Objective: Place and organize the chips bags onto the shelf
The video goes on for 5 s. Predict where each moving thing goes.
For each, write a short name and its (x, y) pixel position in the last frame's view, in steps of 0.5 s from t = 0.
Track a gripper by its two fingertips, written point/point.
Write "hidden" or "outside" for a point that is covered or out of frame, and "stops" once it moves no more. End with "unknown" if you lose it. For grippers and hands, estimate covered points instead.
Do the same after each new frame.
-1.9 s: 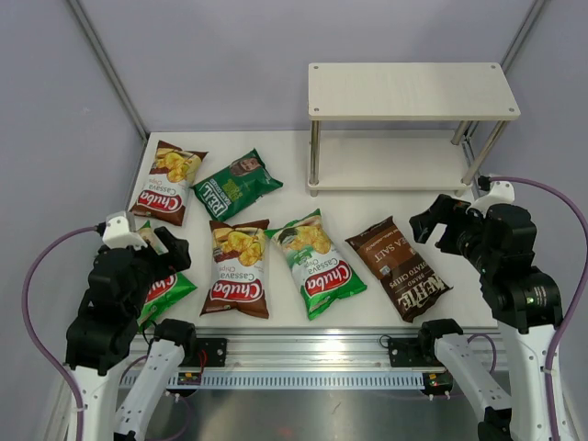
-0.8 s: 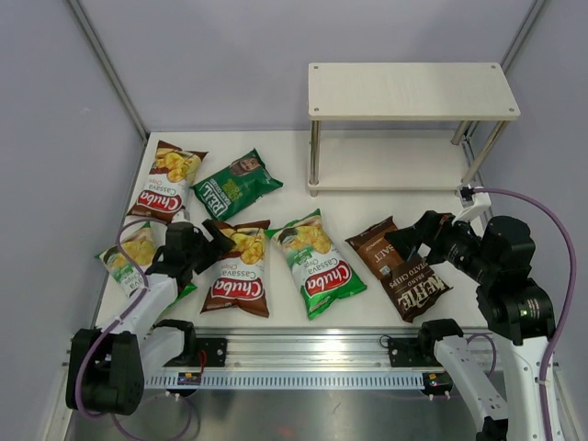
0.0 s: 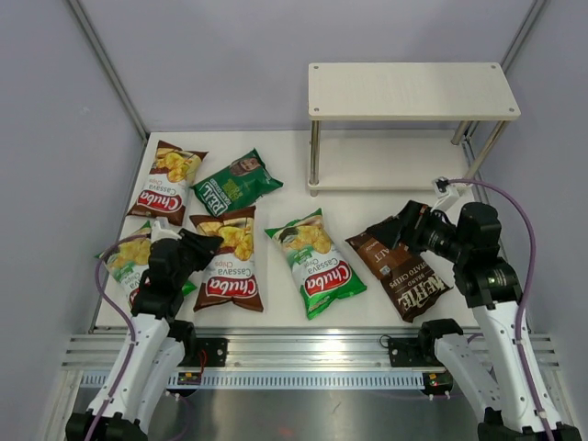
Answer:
brown Chuba cassava chips bag: (228, 260) (219, 198) (233, 178) (244, 170) (255, 167) (319, 114) (336, 90) (341, 78) (339, 76) (341, 76) (345, 78)
robot's left gripper: (216, 242)/(220, 238) (200, 182)/(201, 177) (213, 161)/(211, 156) (222, 165)/(219, 160) (218, 172)/(215, 149) (171, 173)/(189, 150) (182, 202)/(216, 193) (174, 214)/(210, 209) (173, 218)/(210, 213) (177, 220)/(214, 216) (180, 219)/(216, 214)
robot's right gripper: (367, 229)/(387, 231) (304, 236)/(314, 237) (262, 226)/(269, 214) (261, 213)/(269, 202) (269, 211)/(274, 206) (329, 144)/(336, 144) (358, 91)/(362, 98) (349, 95)/(352, 104) (346, 90)/(352, 106) (358, 93)/(370, 110) (363, 97)/(375, 112)

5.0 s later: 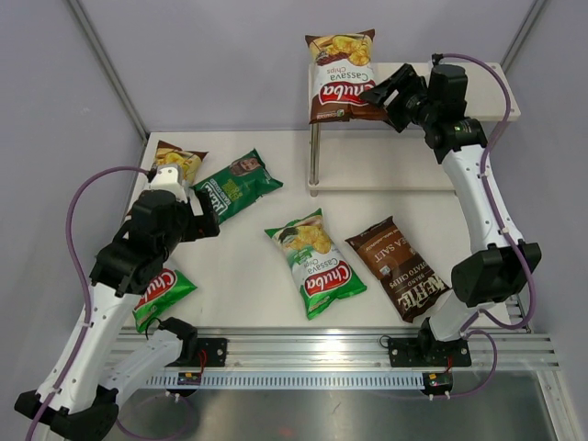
brown Chuba cassava chips bag: (168, 183) (168, 183) (168, 183) (168, 183) (166, 181) (163, 178) (160, 176) (161, 151) (184, 155) (204, 174) (205, 183)
robot's left gripper: (180, 219)/(216, 214) (184, 219)/(219, 214) (156, 198)/(179, 177) (130, 159)/(153, 143) (141, 189)/(162, 177) (161, 181)/(165, 177) (154, 177)/(157, 174) (139, 152)/(140, 148) (180, 168)/(179, 165) (192, 190)/(190, 188) (191, 202)/(189, 200)
robot's right gripper: (362, 96)/(376, 112) (386, 96)/(411, 114) (375, 183)/(391, 186) (367, 234)/(375, 232) (366, 246)/(372, 239) (367, 245)/(372, 237) (366, 240)/(371, 234) (360, 220)/(363, 220) (277, 226)/(287, 224) (235, 231)/(250, 218) (222, 227)/(243, 214)

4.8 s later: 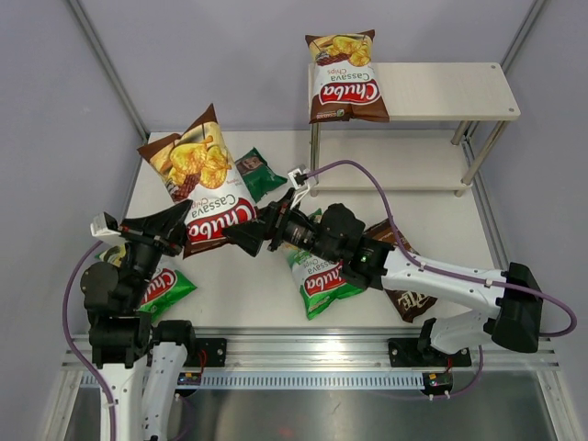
brown Chuba cassava chips bag: (201, 183) (212, 183) (232, 182) (337, 70) (424, 50) (445, 54) (436, 68) (422, 70) (417, 68) stops
robot's left gripper: (190, 201)/(188, 199) (188, 203)/(187, 201) (196, 209)/(187, 187) (192, 223)/(213, 208) (203, 243)/(230, 242) (211, 245)/(237, 250) (212, 245)/(238, 251) stops
robot's right gripper: (224, 229)/(243, 215) (226, 222)/(235, 215) (248, 221)/(255, 214) (346, 105)/(356, 105) (451, 63)/(455, 69) (459, 73)/(460, 80) (443, 84)/(444, 90) (431, 88)/(433, 94) (426, 87)/(428, 95) (424, 88)/(427, 96) (426, 82)/(433, 101)

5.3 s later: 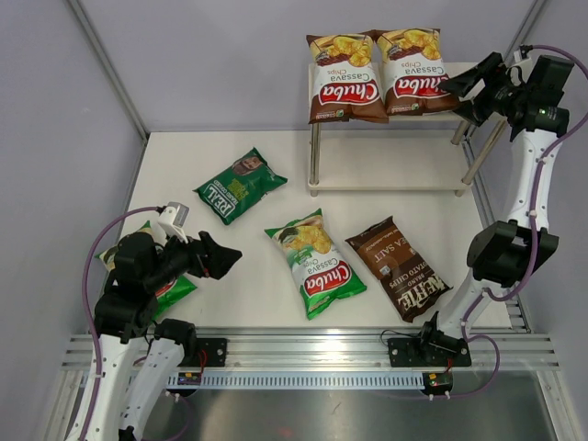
brown Kettle sea salt chips bag: (399, 268) (399, 268) (399, 268) (399, 268) (399, 268) (400, 268) (394, 263) (376, 251) (338, 233) (295, 207) (294, 190)
robot's left gripper: (216, 245)/(240, 251) (220, 242)/(244, 246) (295, 242)/(322, 250) (350, 223)/(379, 231) (346, 232)/(371, 237) (362, 245)/(380, 246) (368, 247)/(369, 247) (362, 233)/(362, 233) (308, 217)/(308, 217) (260, 203)/(260, 203) (254, 171)/(254, 171)
robot's right gripper: (439, 86)/(450, 106) (452, 96)/(474, 118) (427, 166)/(444, 181) (418, 214)/(441, 214) (411, 226)/(433, 220) (407, 228)/(427, 220) (405, 228)/(425, 221) (406, 226)/(429, 219) (400, 214)/(417, 216) (384, 215)/(384, 221) (374, 199)/(364, 207)

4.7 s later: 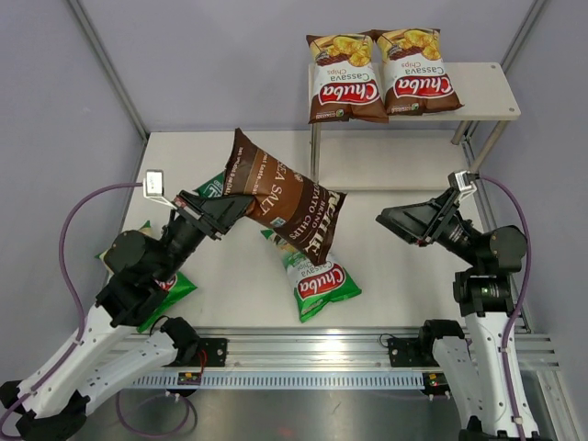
brown Kettle sea salt chips bag: (282, 197) (303, 185) (315, 179) (316, 179) (318, 173) (424, 80) (505, 31) (499, 59) (489, 73) (482, 73) (479, 74)
robot's left gripper: (251, 192)/(251, 192) (264, 164)/(264, 164) (273, 170)/(273, 170) (277, 173)/(276, 173) (228, 192)/(235, 184) (200, 222)/(230, 222) (196, 247)/(227, 256) stops
robot's right gripper: (384, 209)/(378, 215) (357, 203)/(346, 208) (353, 195)/(342, 195) (351, 195)/(347, 195) (351, 185)/(351, 185) (446, 64)/(446, 73) (526, 47)/(522, 58) (514, 70)/(511, 80) (500, 90)/(498, 99) (493, 88)/(491, 99) (490, 78)/(487, 99)

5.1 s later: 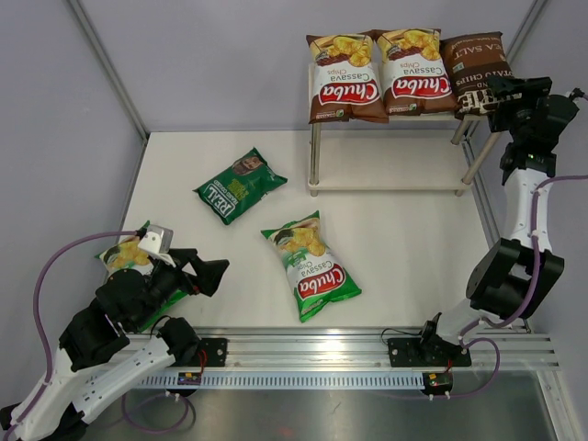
robot's left gripper: (197, 250)/(227, 260) (197, 250)/(227, 260) (197, 250)/(227, 260) (197, 250)/(227, 260) (197, 250)/(227, 260) (197, 250)/(227, 260) (200, 249)/(231, 257) (246, 257)/(273, 256) (270, 254)/(289, 245) (289, 242)/(299, 233) (288, 247)/(292, 243)
robot's right gripper: (491, 77)/(489, 101) (495, 83)/(501, 109) (490, 98)/(497, 123) (494, 98)/(498, 111) (489, 92)/(492, 107) (492, 85)/(503, 116) (501, 107)/(515, 139) (433, 168)/(438, 187) (395, 207)/(400, 215) (392, 210)/(397, 217) (390, 211)/(395, 218)

